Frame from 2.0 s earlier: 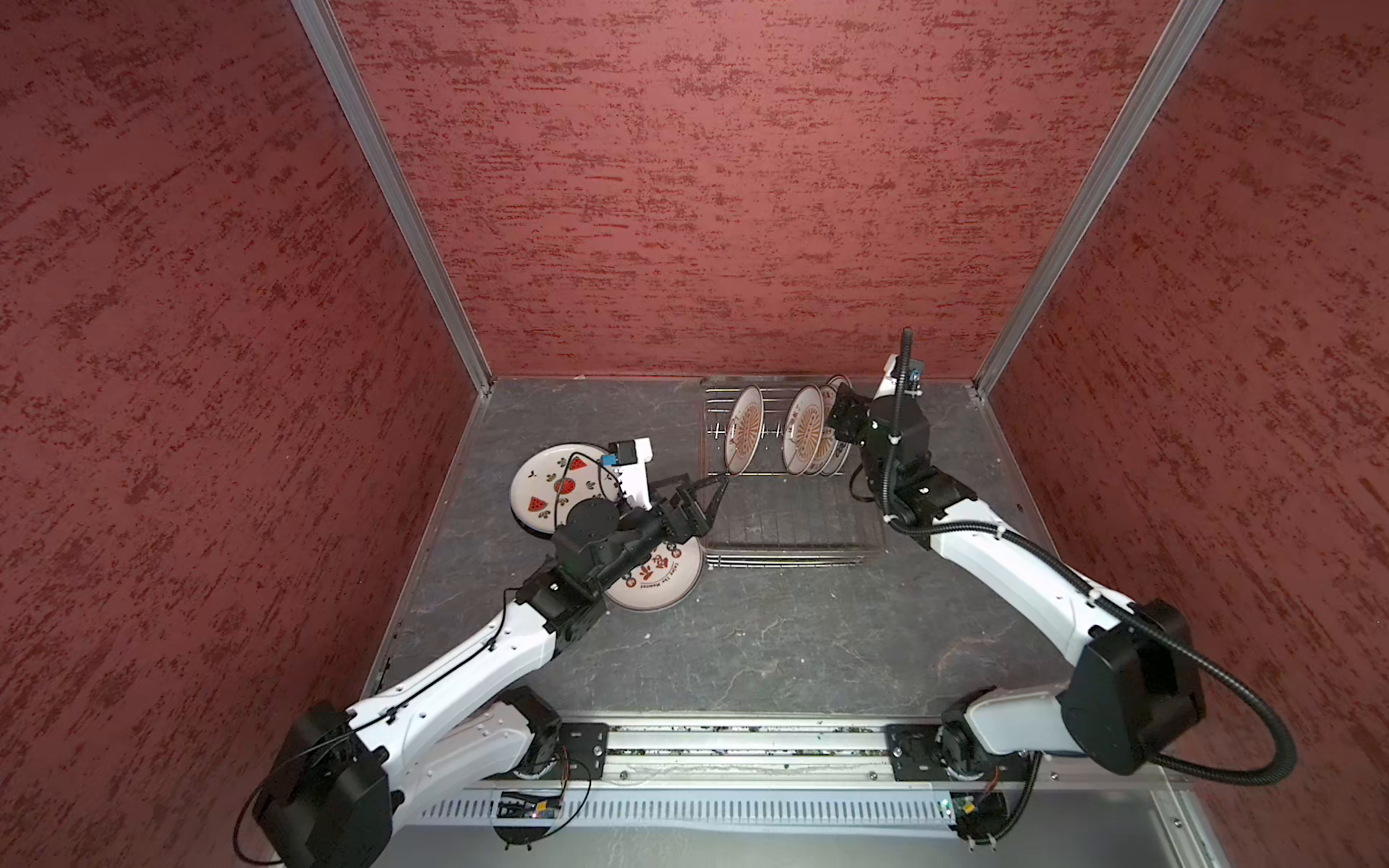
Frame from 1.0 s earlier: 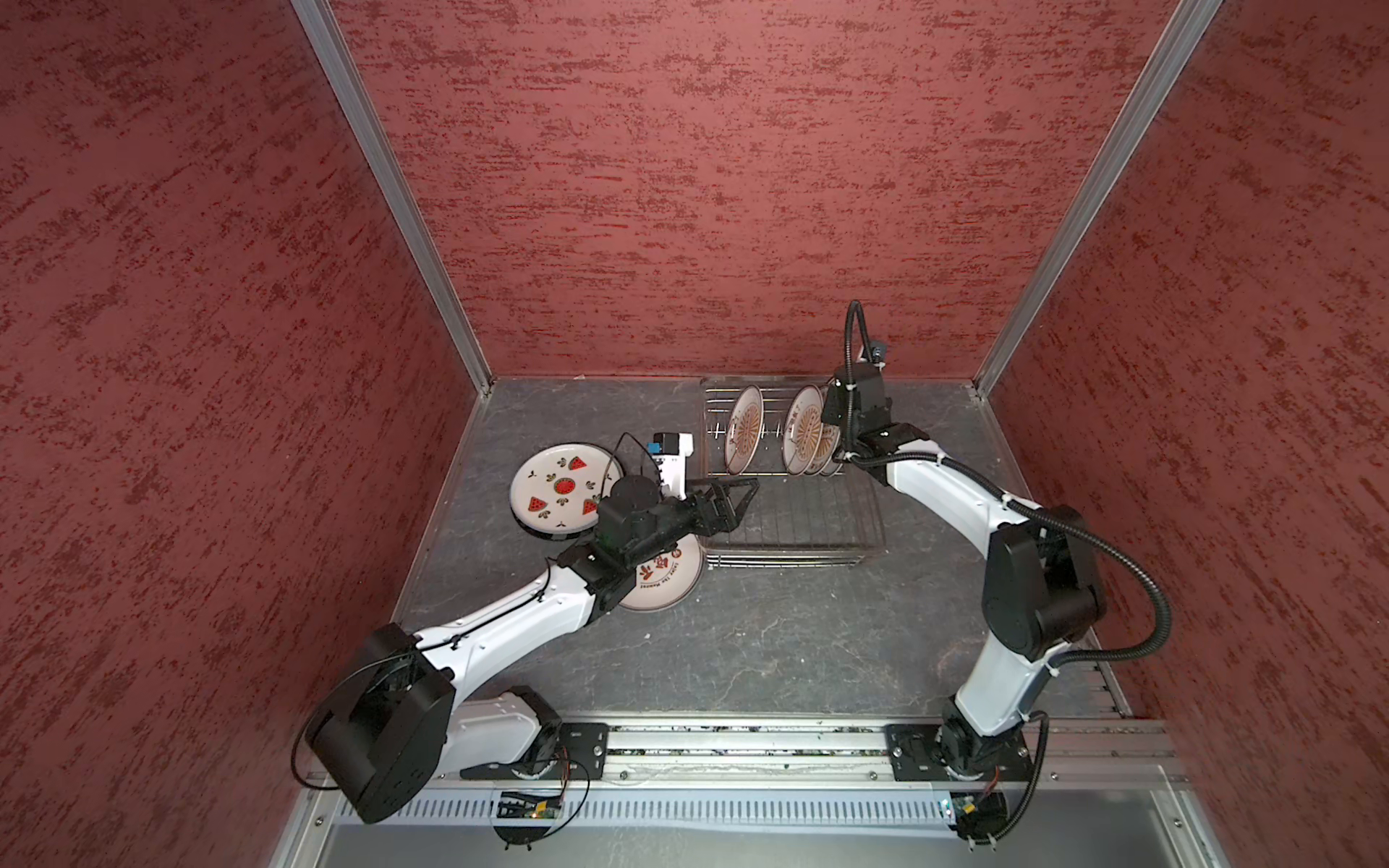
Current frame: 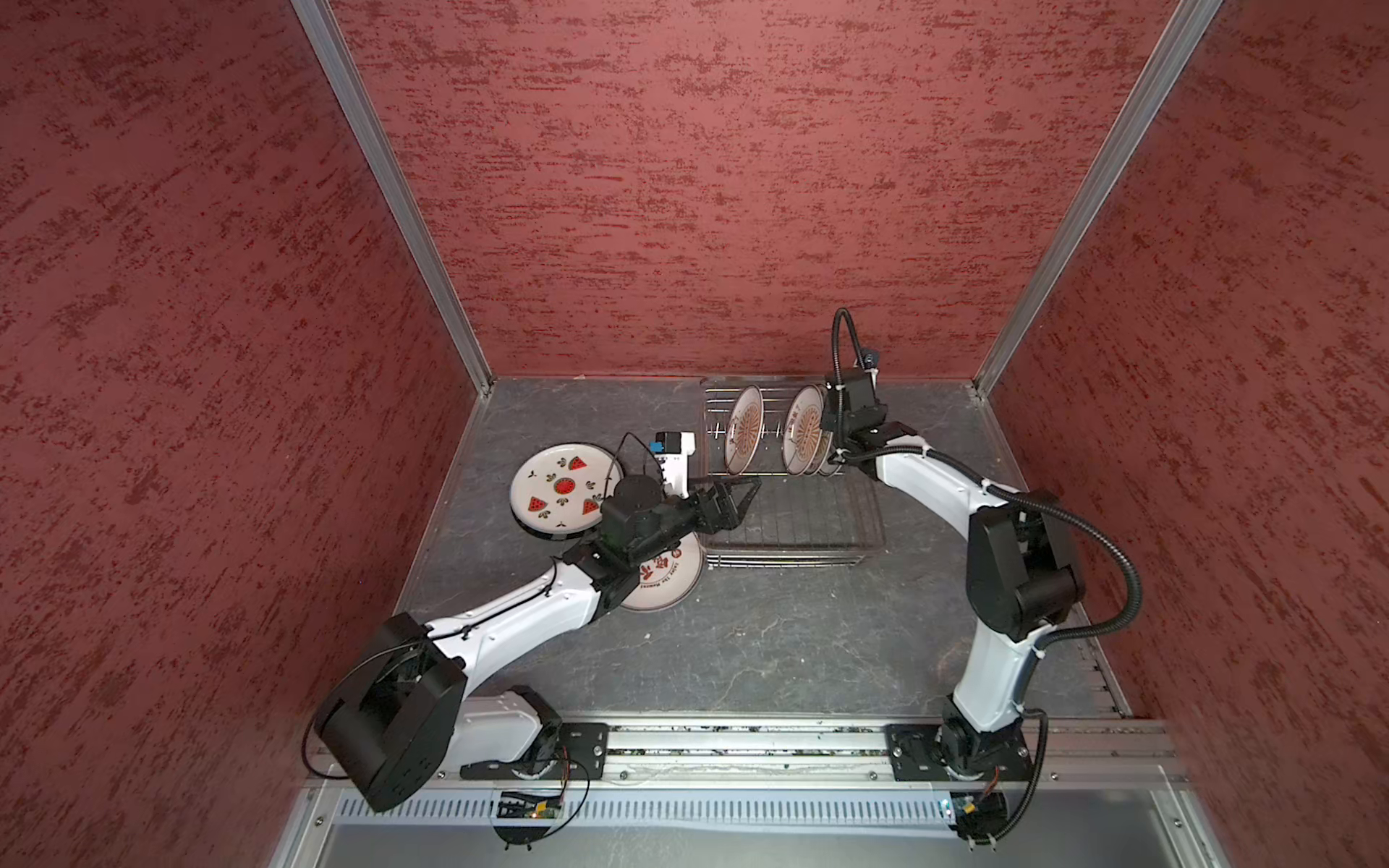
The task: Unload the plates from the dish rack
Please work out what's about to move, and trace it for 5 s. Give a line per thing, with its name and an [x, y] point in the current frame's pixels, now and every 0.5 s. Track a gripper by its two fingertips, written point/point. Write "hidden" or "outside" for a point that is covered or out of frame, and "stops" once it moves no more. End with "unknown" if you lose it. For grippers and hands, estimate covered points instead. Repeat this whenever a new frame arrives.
white plate with red characters: [842, 425] hidden hidden [866, 404] [892, 386] [889, 392] [857, 409] [794, 460] [783, 490] stops
robot's left gripper: [723, 479]/[759, 481] [723, 481]/[759, 482] [709, 477]/[747, 474] [706, 489]/[745, 481] [727, 490]/[765, 484] [731, 489]/[769, 484] [718, 487]/[753, 488] [716, 498]/[746, 502] [722, 499]/[740, 499] [736, 502]/[739, 502] [739, 504]/[741, 504]
robot's right gripper: [849, 400]/[859, 402] [854, 403]/[859, 404] [864, 399]/[867, 400] [891, 381]/[894, 382] [906, 379]/[910, 380] [928, 385]/[932, 387] [898, 401]/[902, 402] [831, 441]/[833, 441] [822, 470]/[824, 470] [820, 475]/[821, 475] [813, 477]/[824, 471]

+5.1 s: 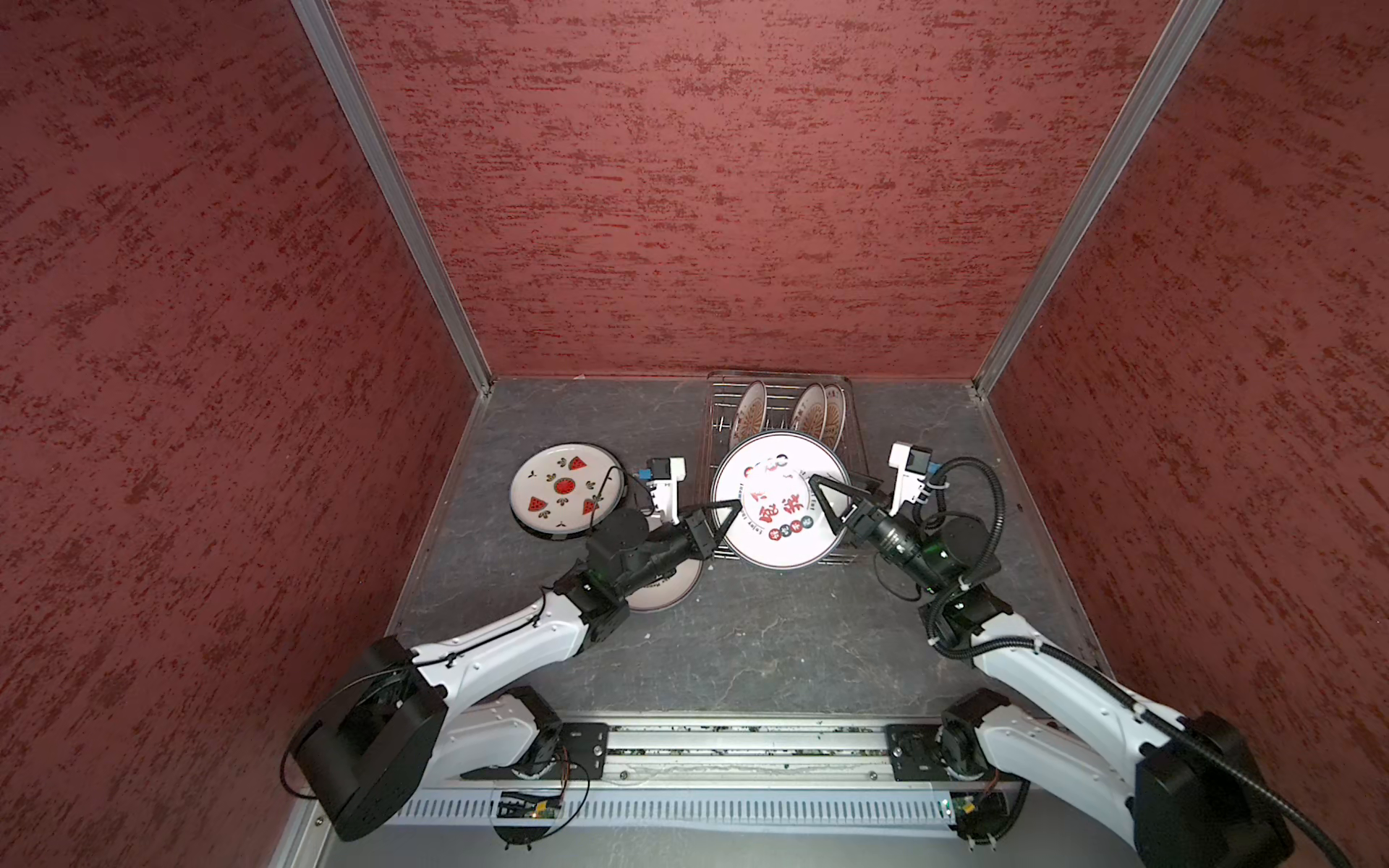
white plate with red characters: [781, 501] [757, 484] [690, 471] [634, 477] [626, 512] [631, 531] [637, 549] stops
robot's left gripper: [738, 505]/[740, 505] [715, 492]/[717, 492] [653, 488]/[655, 487] [603, 503]/[604, 501] [594, 538]/[596, 536] [600, 555]/[602, 551] [608, 573]/[609, 570] [608, 578]/[611, 573] [604, 582]/[613, 569] [601, 577]/[613, 561] [592, 582]/[610, 562]
robot's right gripper: [810, 479]/[824, 470] [810, 483]/[831, 472] [794, 484]/[818, 475] [724, 478]/[759, 464] [701, 484]/[744, 469] [689, 490]/[733, 472] [689, 489]/[733, 471] [695, 491]/[739, 473] stops

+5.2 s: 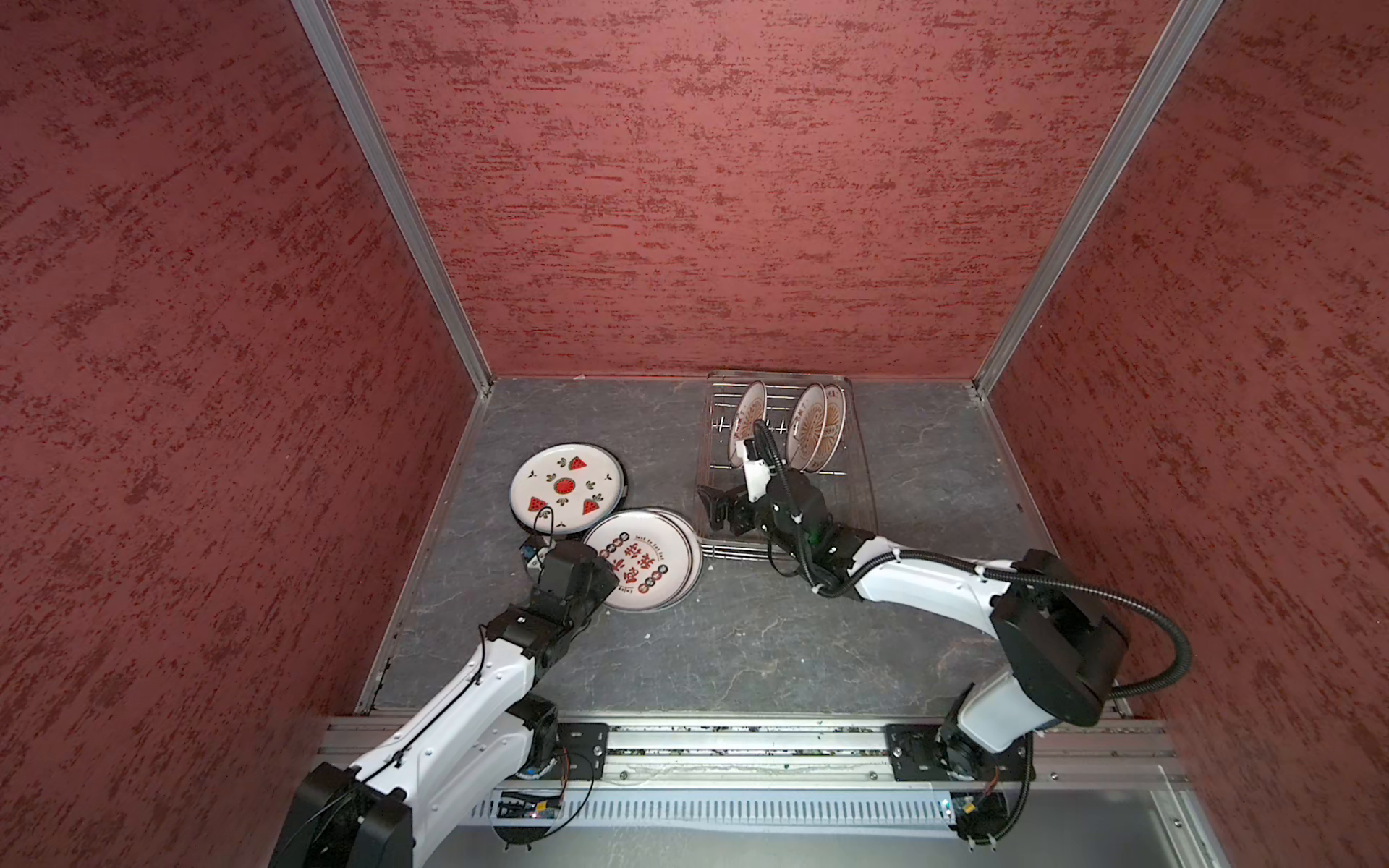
orange sunburst plate: [747, 425] [747, 425] [747, 425] [747, 425] [747, 425] [747, 425] [747, 425] [750, 425] [755, 425] [762, 422] [774, 414]
robot's left gripper: [590, 585]/[609, 564] [592, 586]/[617, 561] [574, 572]/[613, 536] [609, 530]/[652, 510] [667, 500]/[710, 494] [697, 512]/[739, 509] [709, 515]/[752, 514] [730, 508]/[772, 507] [730, 506]/[771, 504] [709, 490]/[746, 487] [706, 488]/[743, 485]
robot's right gripper: [699, 489]/[745, 471] [699, 489]/[745, 471] [708, 487]/[755, 471] [730, 477]/[780, 467] [735, 415]/[788, 413] [754, 417]/[787, 417] [757, 414]/[773, 414] [767, 414]/[772, 414] [777, 413]/[780, 413] [784, 412]/[787, 412] [806, 403]/[809, 403]

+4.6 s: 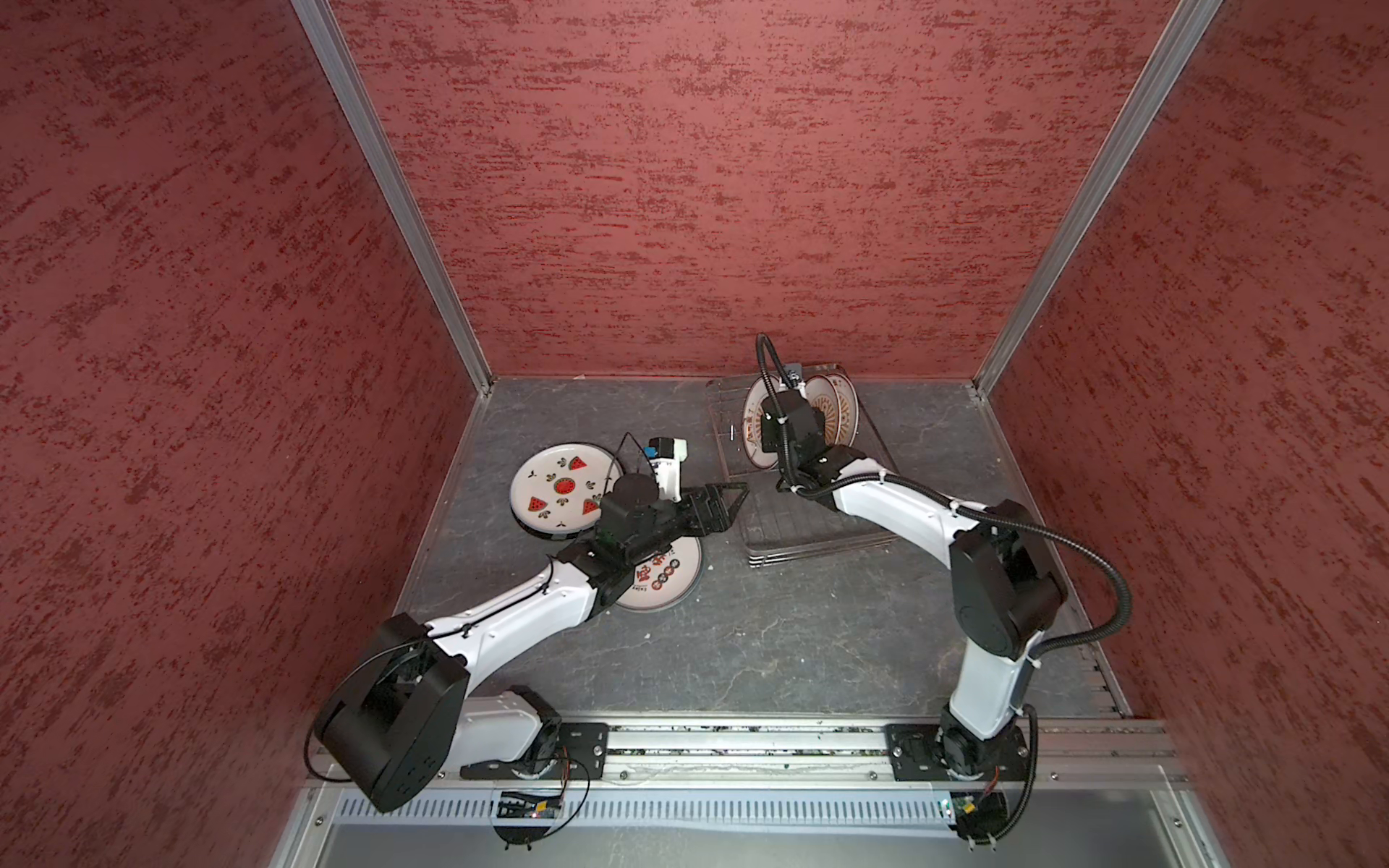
orange sunburst plate: [764, 421] [777, 412] [784, 421] [774, 456] [773, 469] [773, 473] [770, 475] [728, 462] [682, 477] [658, 506] [645, 529]
robot's left gripper: [709, 490]/[746, 488] [706, 490]/[742, 486] [704, 495]/[737, 491] [717, 486]/[745, 485] [745, 491]/[750, 490] [748, 492]/[750, 491] [745, 494]/[747, 493] [709, 475]/[710, 474] [658, 500]/[660, 498] [637, 525]/[639, 522] [625, 548]/[627, 546]
robot's right gripper: [788, 409]/[790, 409] [810, 403]/[812, 403] [827, 417]/[829, 417] [827, 451]/[828, 450] [822, 463]/[823, 462] [820, 466]/[823, 466] [795, 474]/[822, 471] [794, 460]/[825, 458] [786, 462]/[818, 458] [735, 494]/[765, 470] [697, 526]/[728, 495]

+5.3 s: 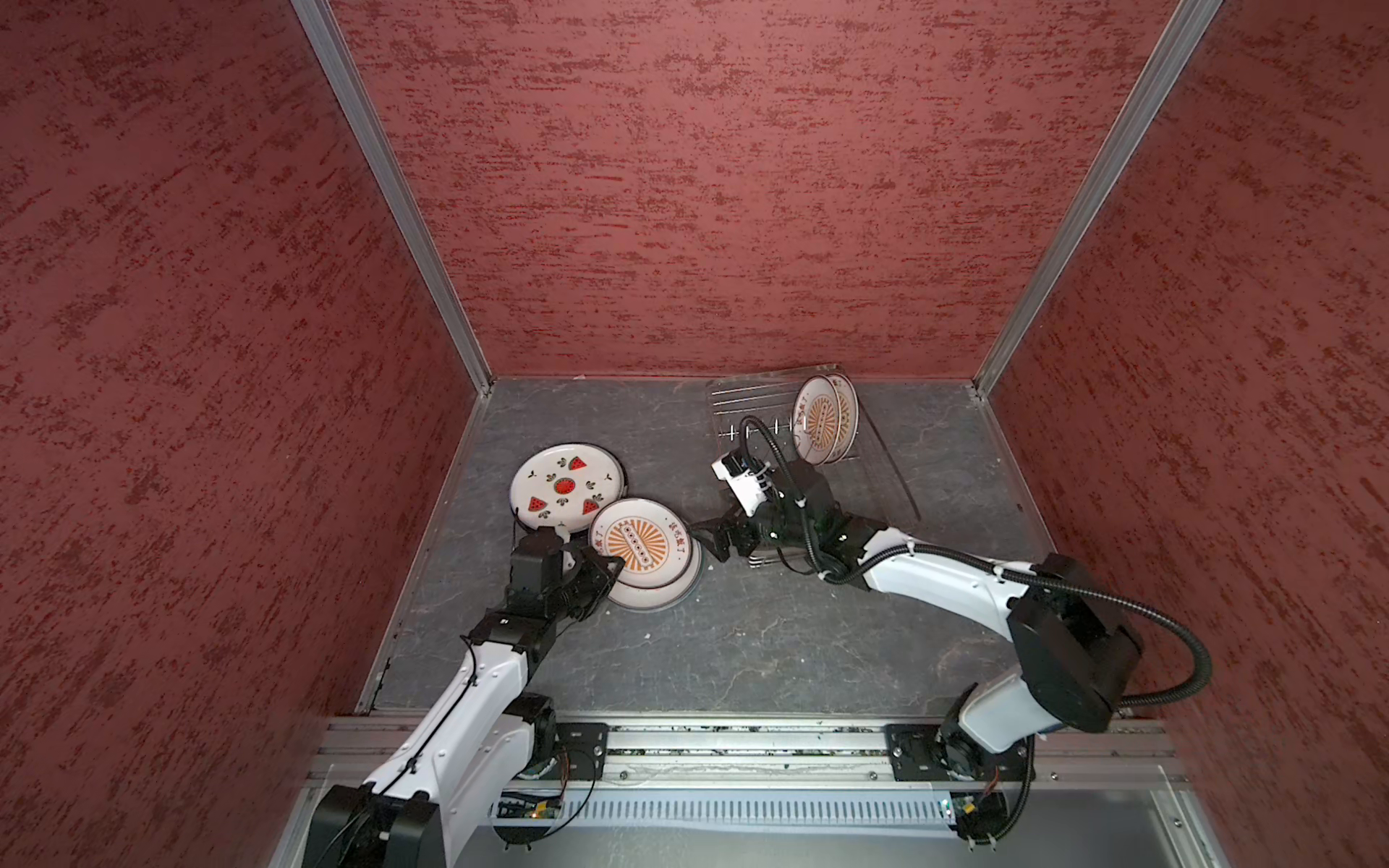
robot's left gripper: [621, 564]/[623, 561] [618, 575]/[622, 568] [610, 583]/[622, 563] [606, 580]/[623, 559] [605, 583]/[624, 562] [605, 581]/[625, 561] [600, 582]/[620, 561] [599, 552]/[638, 522] [680, 492]/[723, 488] [732, 466]/[771, 464] [742, 469]/[780, 468]
robot's right gripper: [686, 530]/[718, 498] [671, 539]/[704, 505] [673, 539]/[707, 506] [673, 539]/[707, 506] [674, 539]/[708, 507] [674, 540]/[709, 508] [674, 540]/[709, 508] [688, 510]/[729, 482] [762, 432]/[812, 425] [814, 386]/[849, 390] [824, 389]/[840, 390]

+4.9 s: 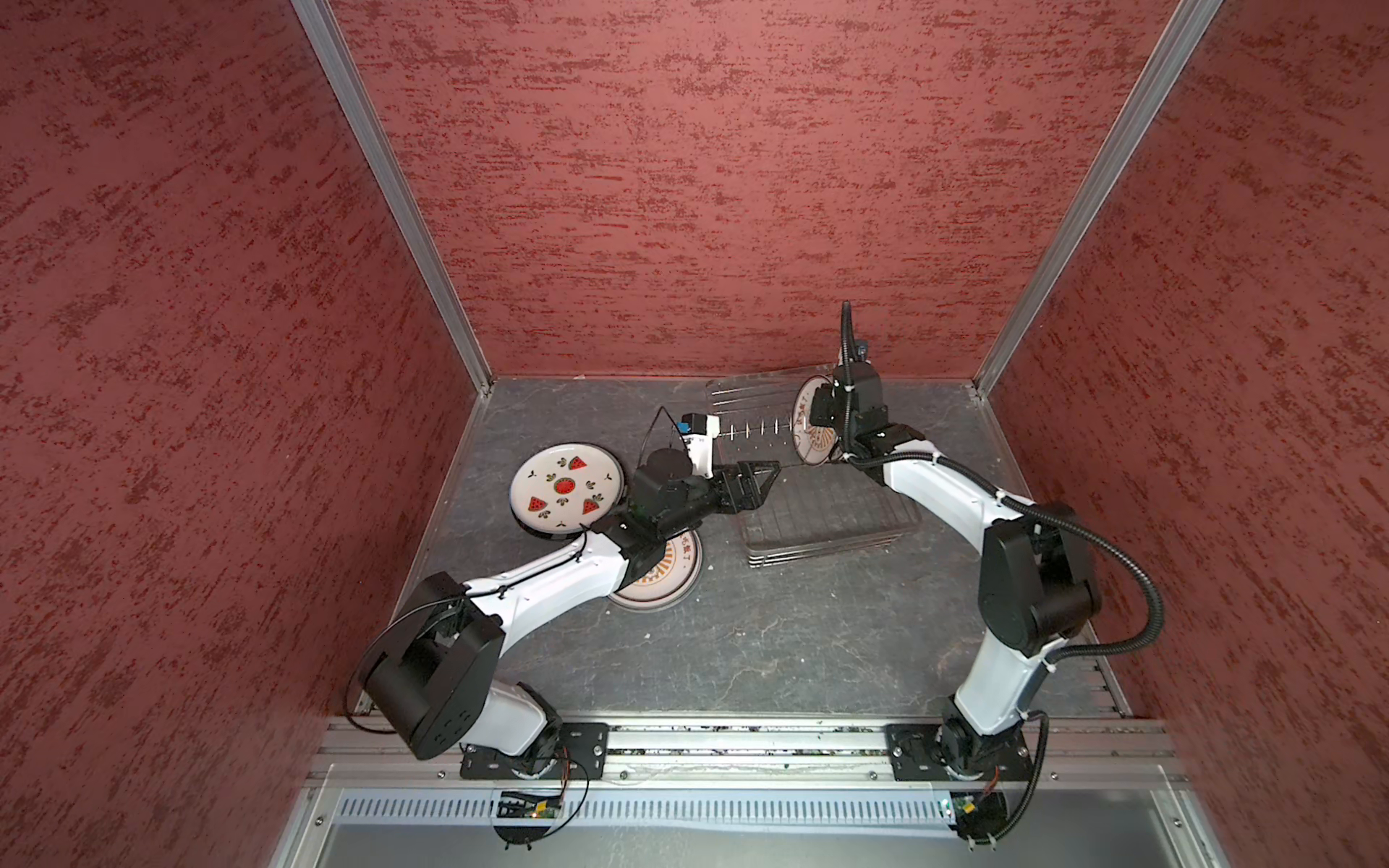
orange sunburst plate: [816, 421] [816, 421] [816, 421] [816, 421] [816, 421] [815, 420] [824, 410] [837, 408] [823, 446] [792, 471] [777, 482]
robot's left gripper: [740, 468]/[779, 467] [747, 472]/[784, 470] [755, 473]/[793, 472] [761, 471]/[799, 471] [761, 474]/[799, 473] [762, 473]/[799, 472] [752, 473]/[789, 472] [747, 476]/[782, 479] [717, 486]/[749, 496] [710, 504]/[740, 512] [736, 505]/[745, 506]
robot's right gripper: [824, 389]/[840, 391] [824, 396]/[835, 397] [833, 385]/[850, 387] [831, 391]/[842, 393] [831, 395]/[842, 397] [834, 405]/[837, 405] [842, 392]/[845, 392] [881, 402]/[884, 402] [863, 438]/[865, 438] [826, 461]/[827, 461] [811, 468]/[812, 468]

